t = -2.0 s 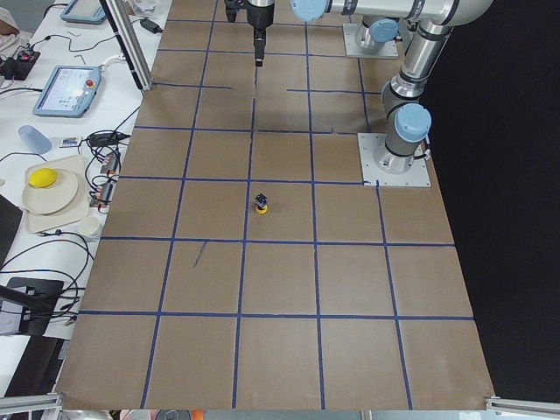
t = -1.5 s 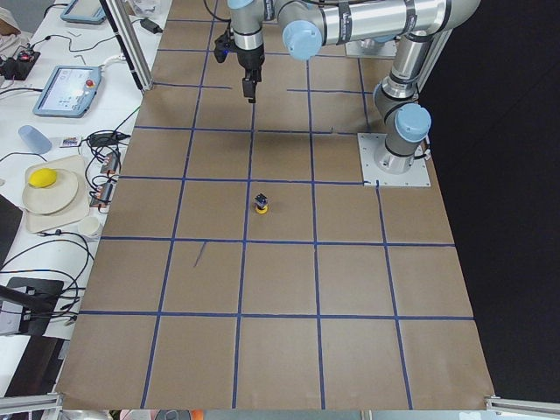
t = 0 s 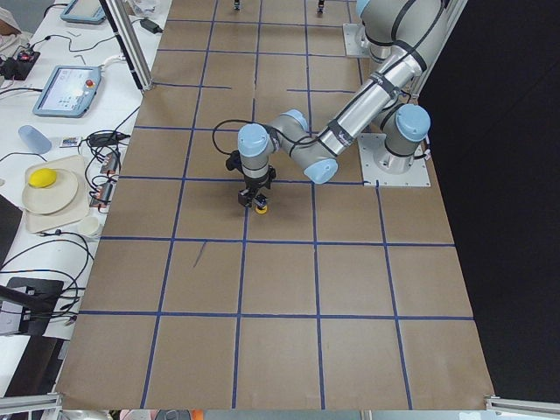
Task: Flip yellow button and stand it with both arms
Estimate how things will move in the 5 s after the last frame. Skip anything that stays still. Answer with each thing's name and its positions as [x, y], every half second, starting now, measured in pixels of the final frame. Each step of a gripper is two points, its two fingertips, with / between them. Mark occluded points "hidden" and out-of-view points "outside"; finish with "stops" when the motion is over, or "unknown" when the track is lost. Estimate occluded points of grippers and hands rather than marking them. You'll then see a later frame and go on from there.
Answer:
yellow push button with black body: [261, 204] [260, 200] [259, 196] [260, 152] [262, 101] hidden hidden hidden hidden hidden hidden
left gripper: [248, 207]/[263, 200] [251, 202]/[263, 197] [254, 197]/[262, 194] [255, 155]/[261, 151] [256, 94]/[262, 90] [265, 34]/[271, 32] [270, 19]/[276, 18] stops

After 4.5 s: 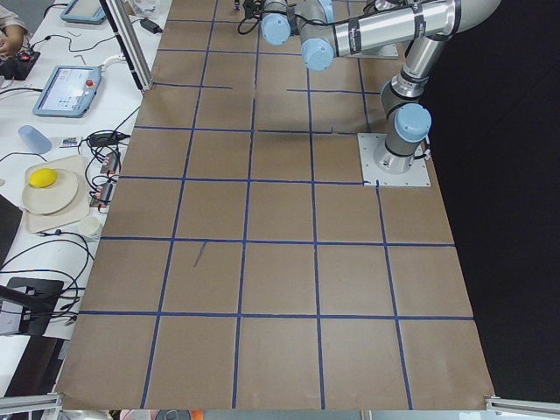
left gripper: [272, 20]/[277, 18] [270, 19]/[278, 17] [267, 18]/[279, 17] [265, 20]/[278, 18] [259, 45]/[265, 40] [254, 71]/[253, 63] [250, 77]/[247, 68] [254, 74]/[253, 65] [256, 72]/[256, 62] stops

